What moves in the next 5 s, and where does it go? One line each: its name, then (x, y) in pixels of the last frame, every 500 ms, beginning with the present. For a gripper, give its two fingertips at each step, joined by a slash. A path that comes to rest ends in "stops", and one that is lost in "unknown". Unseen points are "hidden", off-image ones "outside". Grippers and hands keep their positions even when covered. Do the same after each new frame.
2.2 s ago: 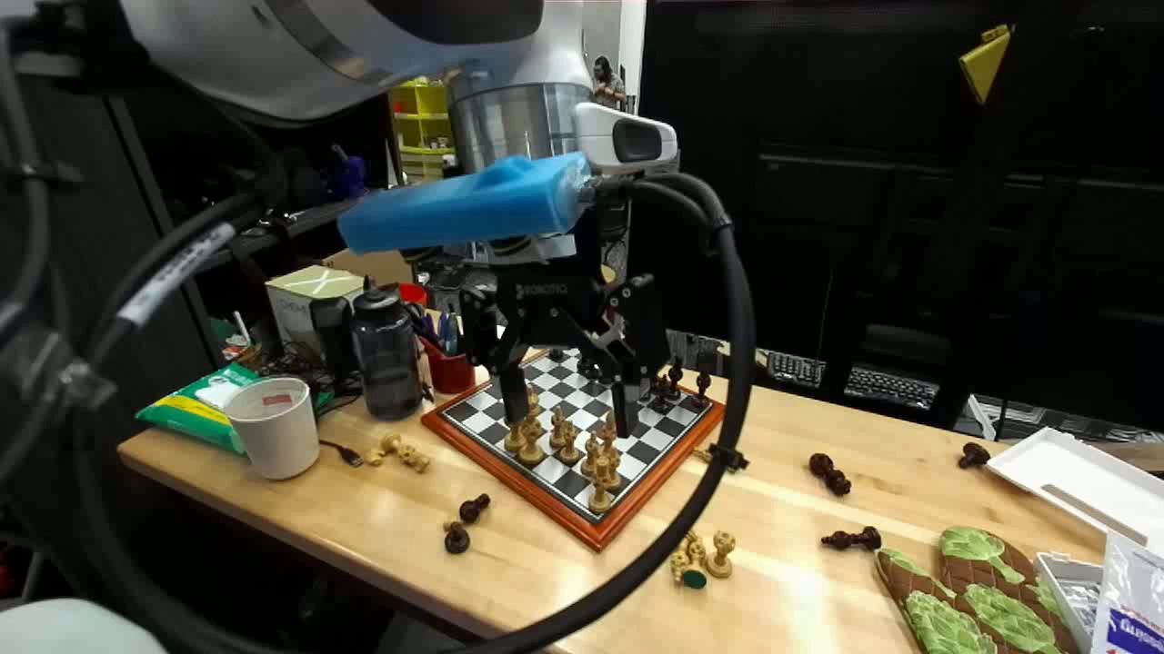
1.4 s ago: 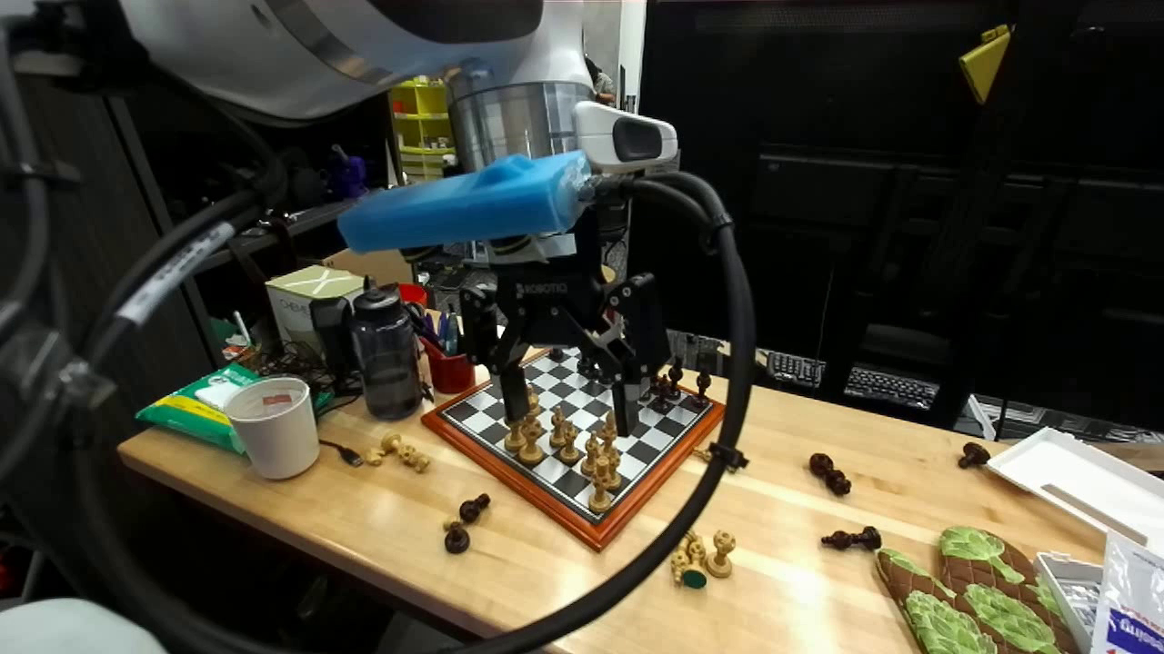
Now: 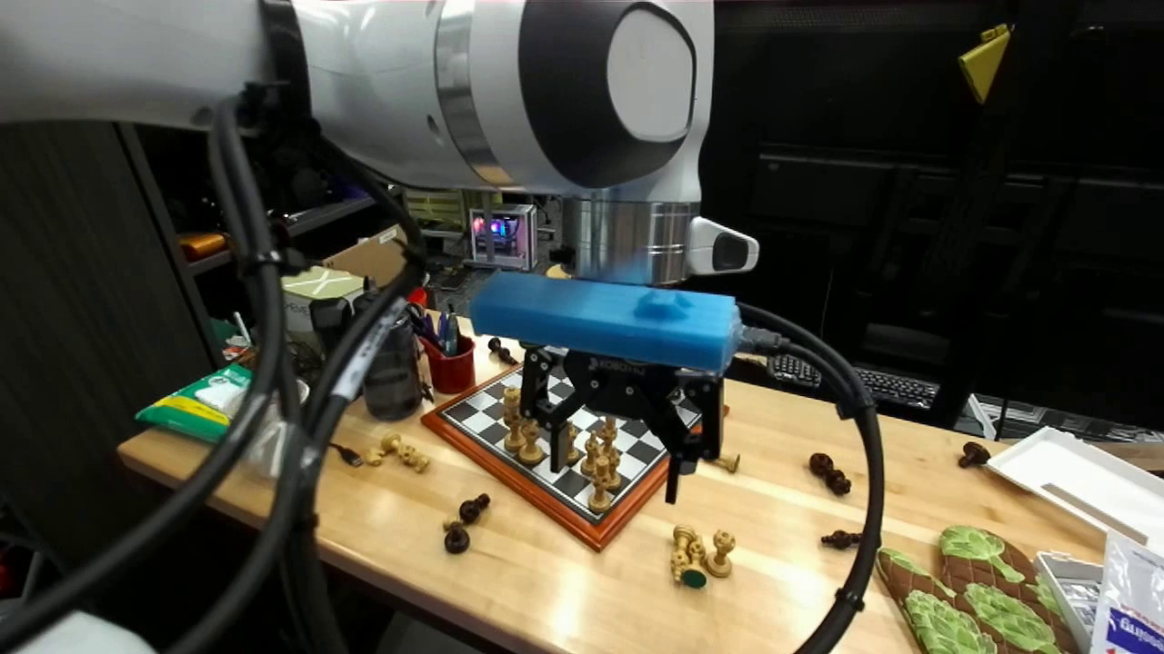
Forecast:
gripper: (669, 499)/(565, 471) (686, 468)/(590, 459) (690, 467)/(596, 460) (675, 491)/(593, 484) (678, 522)/(601, 512) (685, 528)/(610, 520) (676, 541)/(603, 532) (674, 557)/(603, 547) (682, 557)/(613, 548) (692, 560)/(624, 551) (695, 560)/(627, 552)

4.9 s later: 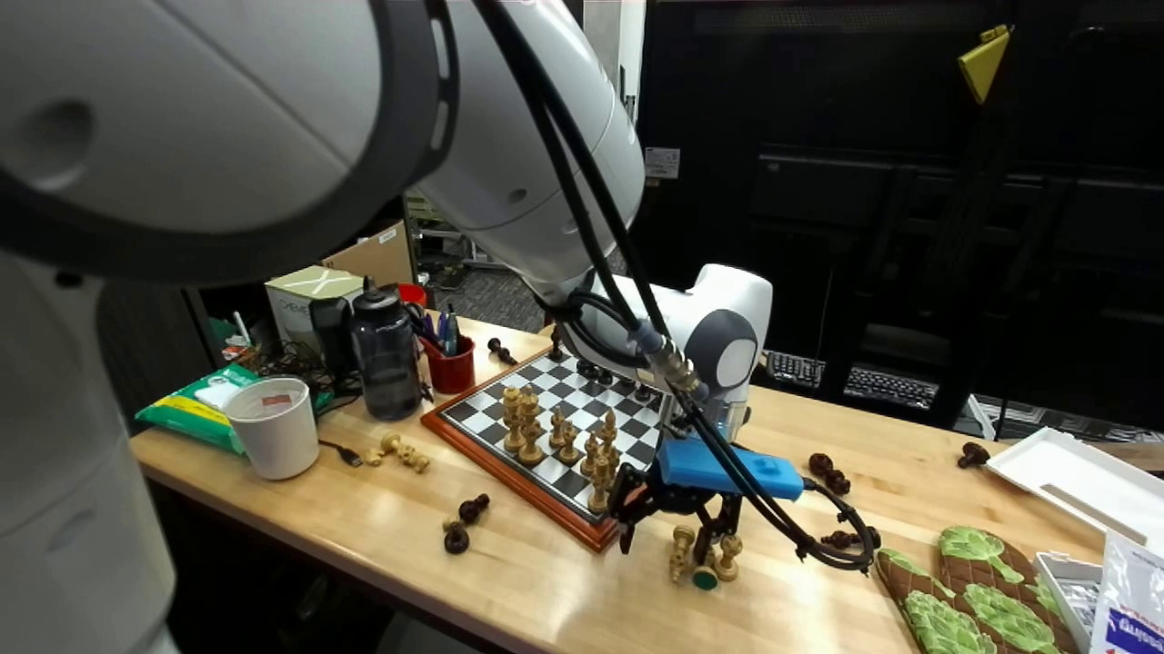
light wooden chess piece: (680, 554) (680, 554) (680, 554) (680, 554) (674, 551) (662, 549) (652, 549) (652, 542) (653, 521) (648, 493) (612, 435)
gripper: (695, 560)/(627, 552) (696, 561)/(628, 552) (695, 561)/(627, 552) (695, 561)/(627, 552) (692, 559)/(625, 550) (667, 564)/(635, 560) (659, 565)/(641, 563) (655, 561)/(638, 559) (660, 547)/(643, 546) (658, 517)/(639, 517) (632, 464)/(614, 467)

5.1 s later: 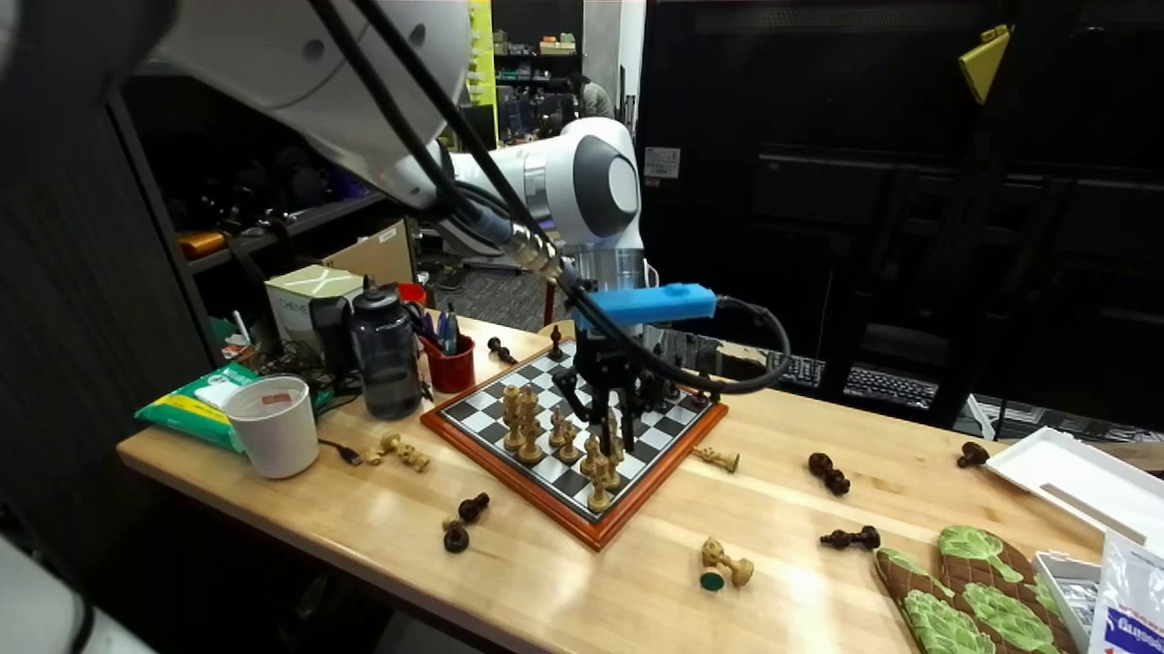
light wooden chess piece: (607, 427) (603, 394) (598, 364) (593, 359) (580, 355) (569, 356) (566, 361) stops
gripper: (629, 456)/(611, 459) (614, 392)/(598, 397) (612, 375)/(598, 380) (606, 368)/(594, 372) (587, 362)/(577, 366) (578, 370)/(569, 373) (579, 371)/(569, 374) (569, 380)/(560, 384) (567, 371)/(560, 375) stops

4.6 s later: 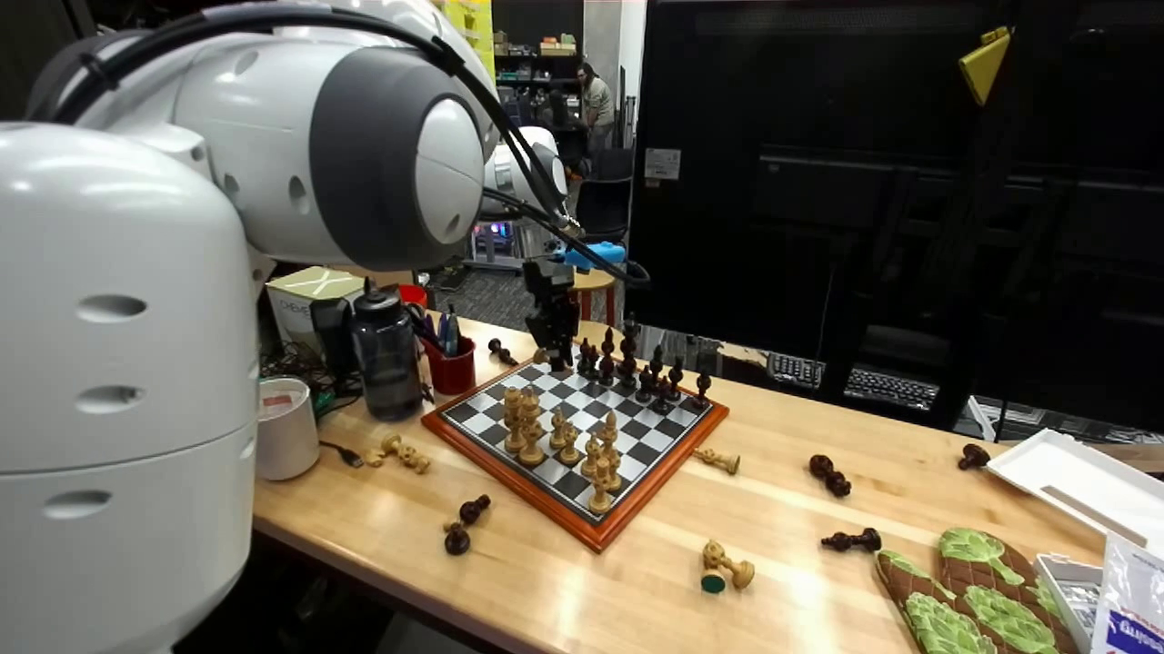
light wooden chess piece: (558, 358) (560, 361) (559, 362) (552, 373) (547, 397) (544, 412) stops
gripper: (567, 367)/(560, 371) (568, 370)/(562, 373) (564, 368)/(558, 372) (558, 378)/(552, 382) (552, 403)/(547, 408) (555, 404)/(541, 416) (557, 396)/(535, 412) (555, 386)/(533, 399) stops

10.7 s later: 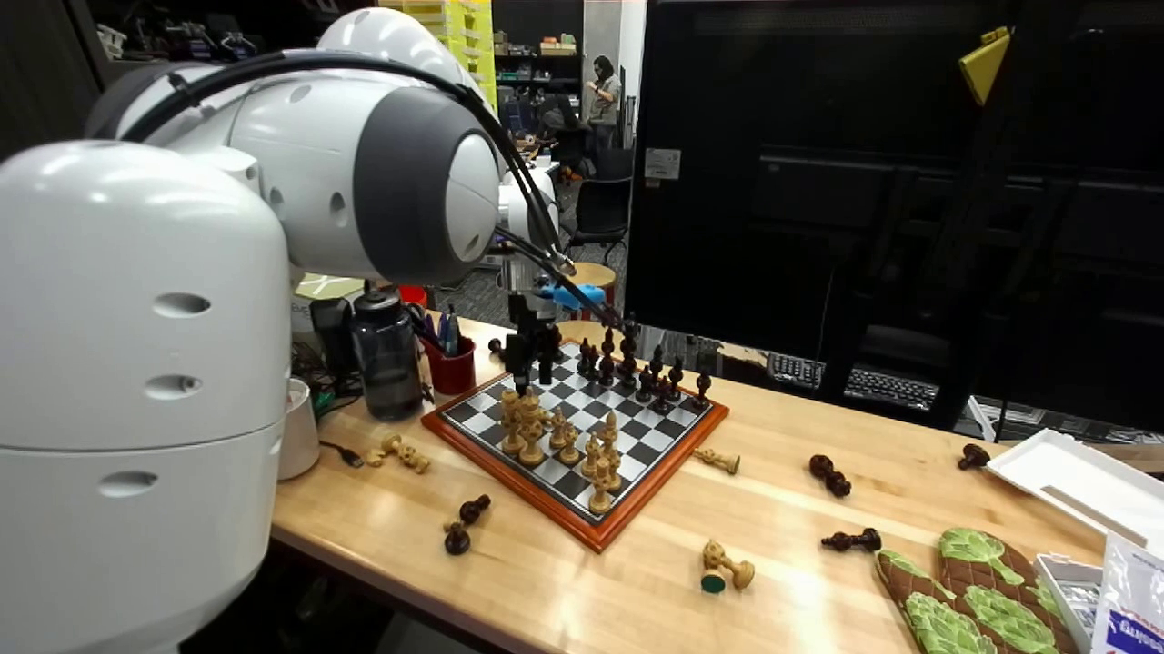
light wooden chess piece: (542, 420) (542, 420) (542, 420) (543, 417) (545, 415) (544, 411) (537, 406) (531, 400) (526, 396) stops
gripper: (545, 386)/(525, 399) (545, 385)/(525, 399) (542, 386)/(520, 400) (542, 392)/(520, 409) (541, 394)/(522, 411) (536, 402)/(529, 409) (536, 402)/(528, 408) (528, 397)/(521, 404) (518, 387)/(512, 394) (515, 384)/(510, 393) (521, 375)/(509, 393)

